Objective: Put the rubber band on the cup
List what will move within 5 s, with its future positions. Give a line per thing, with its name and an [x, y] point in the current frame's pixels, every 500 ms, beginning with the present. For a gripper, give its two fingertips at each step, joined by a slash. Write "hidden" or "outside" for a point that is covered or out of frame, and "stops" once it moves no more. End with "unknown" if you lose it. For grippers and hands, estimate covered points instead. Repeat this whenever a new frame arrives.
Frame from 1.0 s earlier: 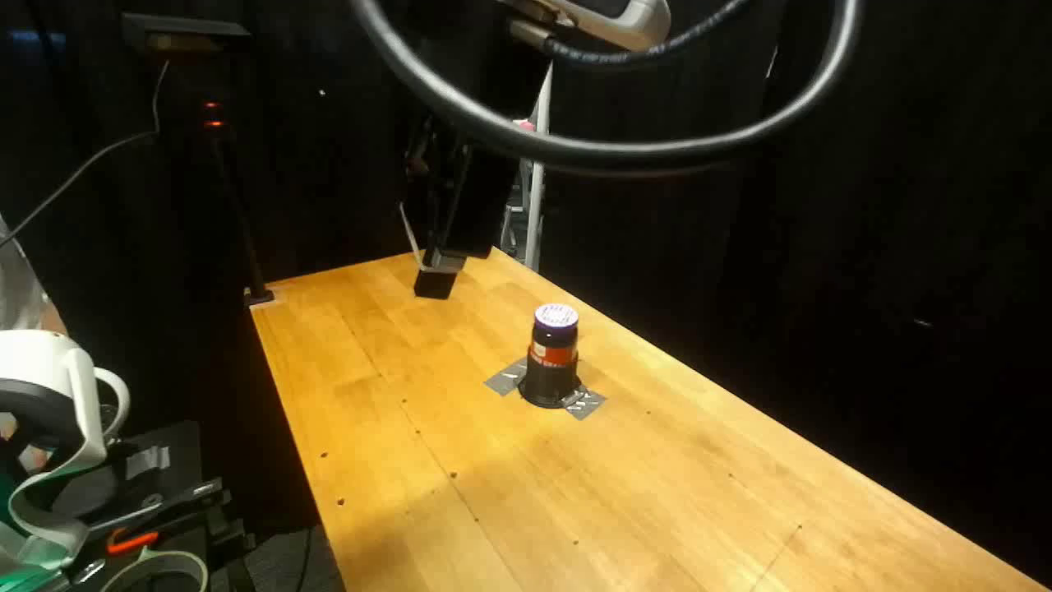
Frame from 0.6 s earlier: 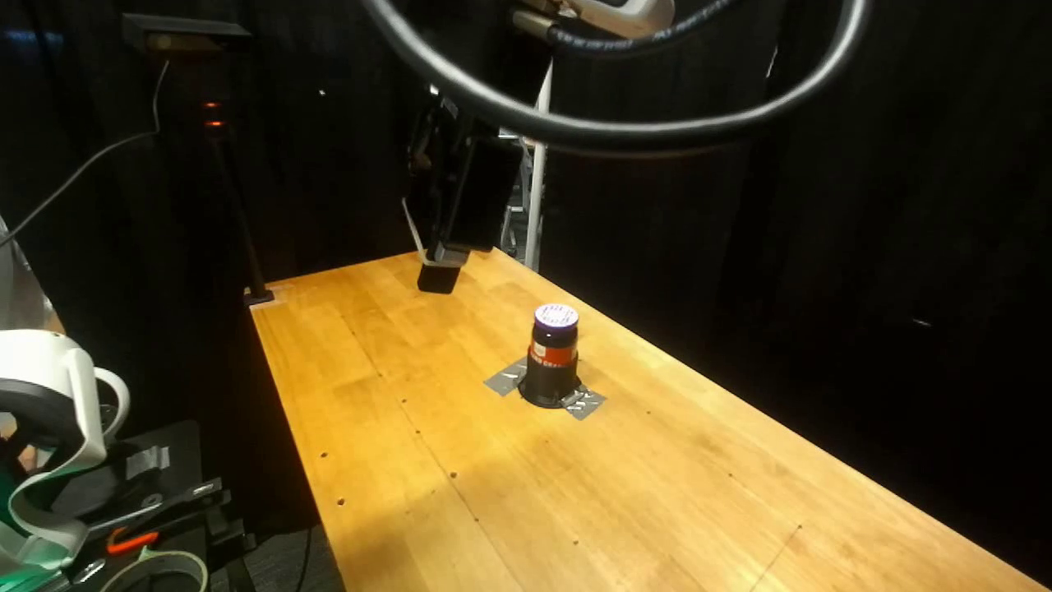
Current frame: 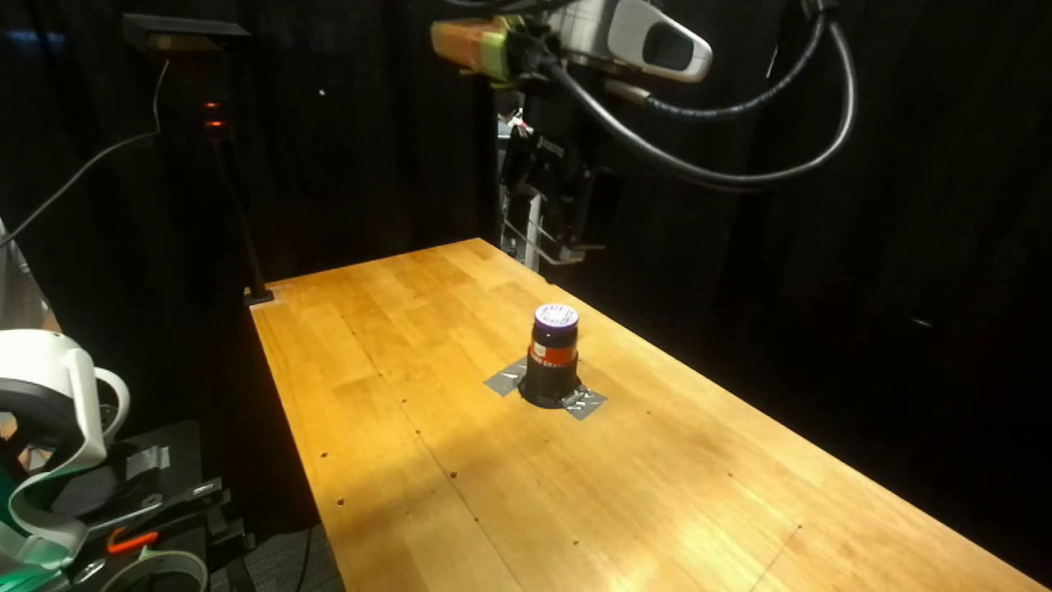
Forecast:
thin pale rubber band: [536, 238] [583, 295] [570, 304] [562, 308] [561, 318] [561, 321] [564, 321] [567, 321] [568, 321] [564, 326] [560, 331]
gripper: [554, 284]/[513, 241] [608, 327]/[565, 290] [591, 328]/[551, 295] [581, 329]/[543, 299] [579, 336]/[541, 308] [579, 341]/[542, 312] [581, 343]/[544, 315] [584, 342]/[547, 314] [588, 343]/[550, 315] [580, 354]/[543, 324] [576, 355]/[540, 323]

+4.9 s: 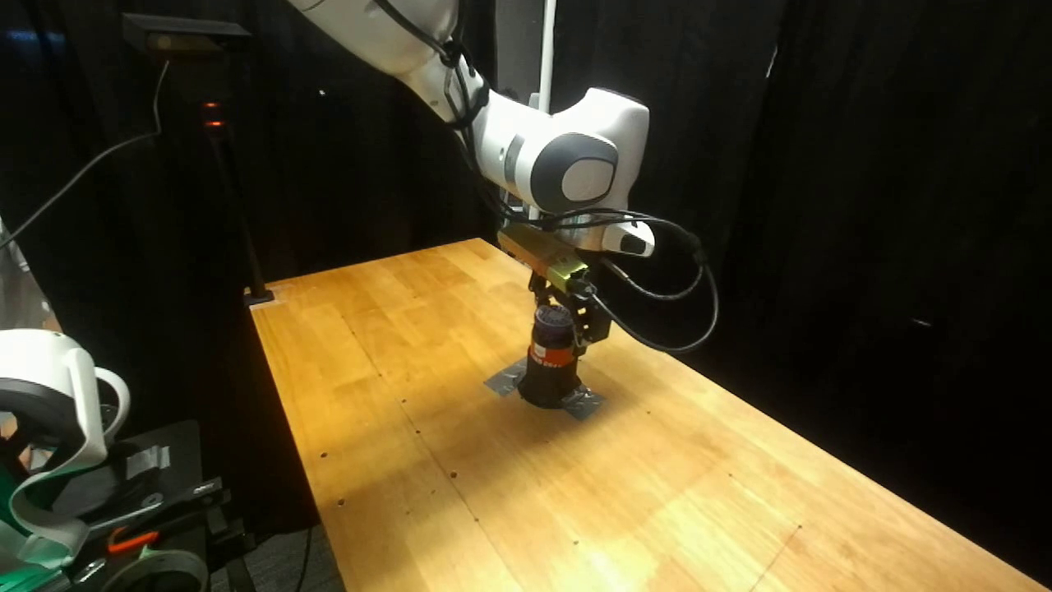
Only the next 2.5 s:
gripper: [577, 354]/[541, 322] [565, 359]/[531, 324] [556, 369]/[522, 333] [540, 373]/[524, 355] [532, 365]/[532, 364] [535, 352]/[534, 351]

